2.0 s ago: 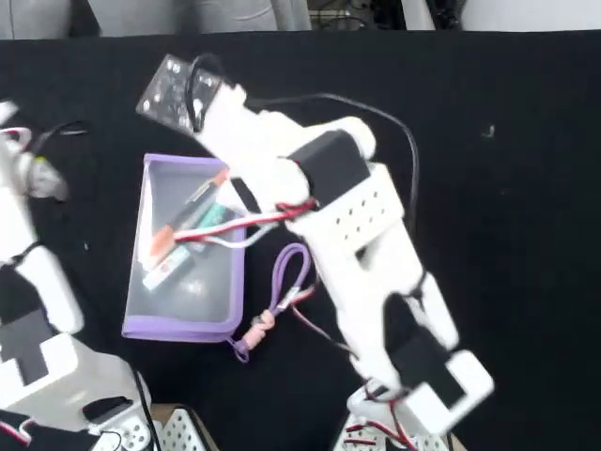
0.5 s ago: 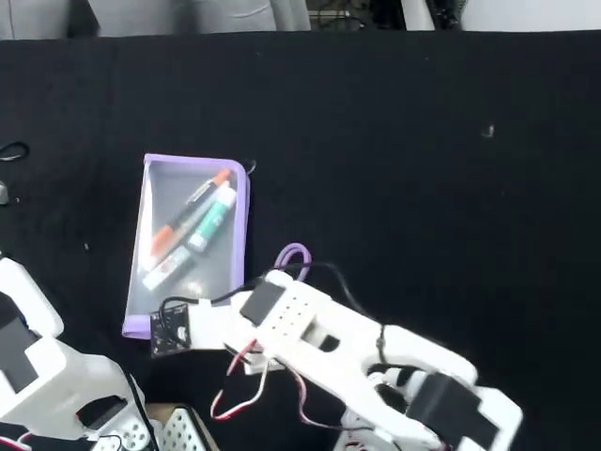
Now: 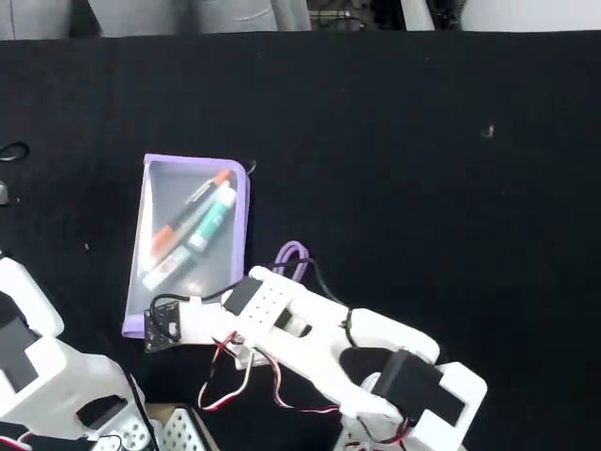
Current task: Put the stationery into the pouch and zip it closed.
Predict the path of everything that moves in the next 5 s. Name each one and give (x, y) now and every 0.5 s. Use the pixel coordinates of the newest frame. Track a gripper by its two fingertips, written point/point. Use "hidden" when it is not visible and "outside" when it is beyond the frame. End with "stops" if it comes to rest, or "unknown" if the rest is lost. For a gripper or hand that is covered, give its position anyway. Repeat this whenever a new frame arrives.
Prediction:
translucent purple zip pouch: (187, 247) (184, 240) (180, 230) (168, 211) (157, 192) (155, 174) (167, 164) (167, 154) (142, 154) (180, 169) (192, 173)
orange and black marker: (190, 210) (188, 206) (185, 200) hidden hidden hidden hidden (164, 153) hidden hidden hidden
green and white glue stick: (212, 219) (210, 213) (208, 207) (181, 199) (155, 190) (146, 176) hidden hidden hidden hidden hidden
white eraser: (166, 268) (162, 257) (156, 244) (144, 221) (133, 198) (127, 176) hidden hidden hidden hidden hidden
left gripper: (0, 193)/(7, 197) outside outside outside outside (66, 159)/(85, 164) (96, 153)/(123, 160) (119, 147)/(154, 155) (111, 144)/(144, 151) (112, 147)/(145, 154) (97, 193)/(147, 180)
right gripper: (250, 338)/(252, 320) (234, 302)/(235, 291) (212, 261)/(214, 252) (204, 227)/(207, 218) (197, 192)/(200, 184) (206, 154)/(209, 145) (211, 150)/(215, 141) (204, 160)/(208, 151) (168, 183)/(171, 174) (181, 163)/(185, 153) (188, 154)/(192, 144)

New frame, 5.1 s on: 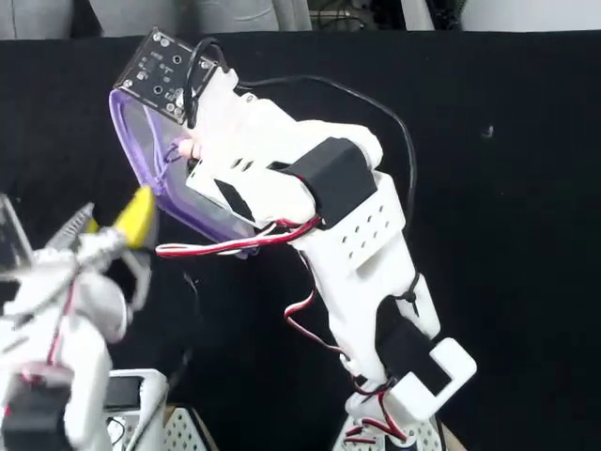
translucent purple zip pouch: (193, 173) (193, 173) (193, 172) (193, 172) (191, 172) (189, 173) (186, 171) (171, 171) (164, 178) (162, 186) (160, 192)
left gripper: (93, 204)/(147, 186) (160, 213)/(215, 210) (153, 195)/(205, 193) (148, 180)/(196, 178) (150, 175)/(188, 172) (152, 171)/(180, 167) (157, 165)/(174, 162) (159, 157)/(169, 156) (166, 161)/(174, 162) (166, 176)/(175, 180) (167, 191)/(176, 196)
right gripper: (189, 153)/(193, 144) (189, 153)/(193, 144) (189, 153)/(193, 144) (189, 153)/(193, 144) (189, 154)/(193, 144) (189, 154)/(193, 144) (193, 151)/(197, 141) (203, 141)/(207, 132) (210, 142)/(214, 133) (232, 130)/(236, 121) (244, 121)/(249, 111)

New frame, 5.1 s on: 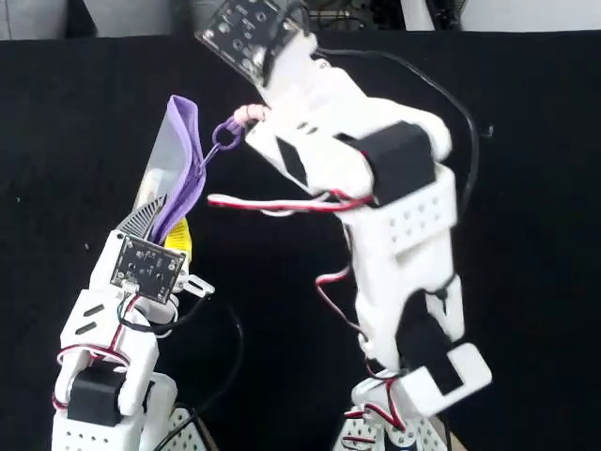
translucent purple zip pouch: (160, 194) (160, 194) (161, 204) (165, 204) (180, 216) (187, 225) (206, 214) (260, 182) (274, 175) (234, 194) (216, 227)
orange and black marker: hidden hidden hidden hidden hidden (173, 251) (202, 248) (231, 225) hidden (262, 213) hidden
green and white glue stick: hidden hidden hidden hidden hidden (192, 261) (235, 247) (276, 204) (290, 165) hidden hidden
white eraser: (151, 189) (151, 188) (150, 207) (154, 206) (165, 206) (167, 222) (180, 229) (234, 198) (258, 195) (241, 205) hidden
left gripper: (167, 194)/(177, 199) (167, 195)/(176, 200) (164, 204)/(174, 205) (166, 201)/(182, 205) (168, 198)/(211, 213) (171, 198)/(231, 220) (175, 208)/(235, 232) (181, 223)/(240, 242) (172, 226)/(227, 234) (130, 220)/(180, 216) (99, 217)/(145, 211)
right gripper: (246, 119)/(251, 110) (243, 105)/(249, 97) (235, 104)/(241, 95) (247, 108)/(253, 99) (245, 122)/(253, 112) (234, 139)/(242, 129) (250, 134)/(258, 124) (315, 98)/(326, 87) (310, 104)/(320, 94) (238, 168)/(244, 157) (197, 226)/(201, 215)

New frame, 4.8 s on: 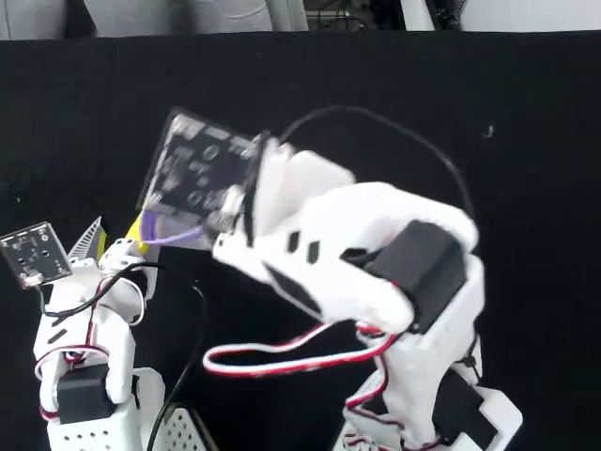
translucent purple zip pouch: (213, 207) (221, 256) (223, 268) (221, 256) (215, 250) (202, 240) (197, 239) (199, 239) (203, 237) (204, 232) (203, 230)
orange and black marker: hidden hidden hidden hidden (250, 274) (240, 267) (235, 265) (236, 264) (235, 261) (228, 253) (223, 249)
green and white glue stick: hidden hidden hidden (245, 286) (236, 279) (222, 272) (217, 272) (218, 271) (217, 272) (207, 276) (200, 279)
left gripper: (101, 216)/(146, 210) (96, 219)/(142, 212) (93, 228)/(145, 216) (102, 247)/(163, 238) (136, 261)/(201, 278) (143, 219)/(202, 227) (123, 243)/(182, 237) (130, 233)/(192, 227) (155, 226)/(189, 224) (164, 222)/(178, 221) (166, 219)/(179, 220)
right gripper: (206, 219)/(210, 208) (184, 237)/(188, 226) (179, 228)/(183, 217) (185, 204)/(189, 194) (189, 189)/(194, 179) (189, 188)/(195, 178) (190, 187)/(195, 178) (191, 186)/(197, 177) (198, 179)/(204, 170) (214, 158)/(220, 150) (226, 133)/(233, 125)

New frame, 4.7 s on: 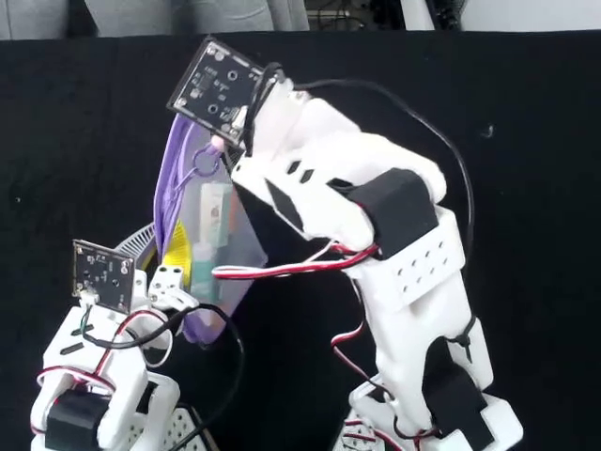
left gripper: (165, 219)/(178, 219) (167, 218)/(180, 220) (171, 221)/(183, 224) (178, 227)/(190, 230) (183, 232)/(196, 236) stops
right gripper: (222, 148)/(228, 139) (229, 123)/(236, 115) (248, 104)/(262, 96) (283, 95)/(312, 83) (307, 98)/(347, 82) (284, 146)/(322, 126) (241, 181)/(273, 158) (219, 202)/(254, 171) (212, 203)/(231, 185) (243, 178)/(254, 165) (272, 151)/(303, 135)

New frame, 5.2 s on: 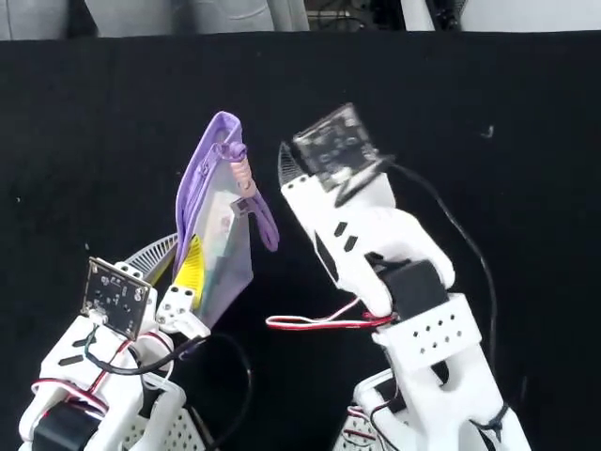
translucent purple zip pouch: (209, 229) (209, 229) (208, 229) (209, 229) (211, 228) (215, 227) (218, 224) (220, 224) (223, 202) (224, 179) (220, 197)
green and white glue stick: (205, 280) (205, 280) (205, 280) (205, 280) (206, 278) (208, 273) (210, 269) (210, 268) (202, 239) (188, 200) (184, 210)
white eraser: (221, 222) (220, 222) (217, 222) (219, 222) (223, 221) (227, 221) (232, 220) (234, 219) (236, 201) (239, 182) (243, 197)
left gripper: (183, 232)/(196, 235) (183, 232)/(196, 235) (181, 232)/(194, 234) (182, 232)/(196, 235) (186, 231)/(199, 234) (189, 230)/(202, 234) (189, 231)/(202, 234) (191, 230)/(204, 233) (177, 227)/(215, 232) (143, 223)/(221, 228) (121, 223)/(199, 217)
right gripper: (283, 141)/(324, 123) (228, 182)/(269, 147) (215, 176)/(248, 145) (226, 167)/(244, 153) (244, 144)/(258, 131) (269, 112)/(278, 102) (297, 85)/(307, 76) (303, 82)/(313, 73) (307, 85)/(317, 77) (297, 114)/(308, 105) (277, 166)/(292, 153)

